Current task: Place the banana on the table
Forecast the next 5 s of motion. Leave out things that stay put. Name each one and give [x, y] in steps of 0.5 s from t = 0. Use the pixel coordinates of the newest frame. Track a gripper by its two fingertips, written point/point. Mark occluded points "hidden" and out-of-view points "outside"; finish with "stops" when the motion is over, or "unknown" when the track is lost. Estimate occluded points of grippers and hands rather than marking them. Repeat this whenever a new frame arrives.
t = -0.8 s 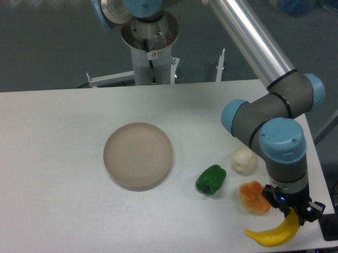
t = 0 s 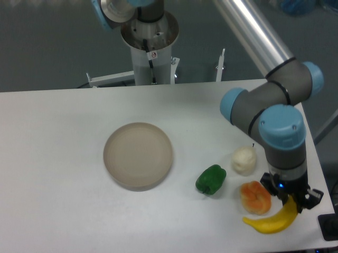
yellow banana: [274, 219] [272, 179] [268, 140] [238, 116] [225, 123] [212, 130] [205, 134] [205, 135] [205, 136] [208, 137] [209, 137]
gripper: [298, 210]/[289, 206] [295, 173]/[286, 170] [292, 134]/[285, 129] [256, 113]/[250, 108] [227, 116]/[220, 114] [221, 124]/[214, 121] [222, 126]/[216, 123] [223, 128]/[216, 125] [224, 130]/[214, 124] [233, 132]/[218, 124] [265, 141]/[237, 130]

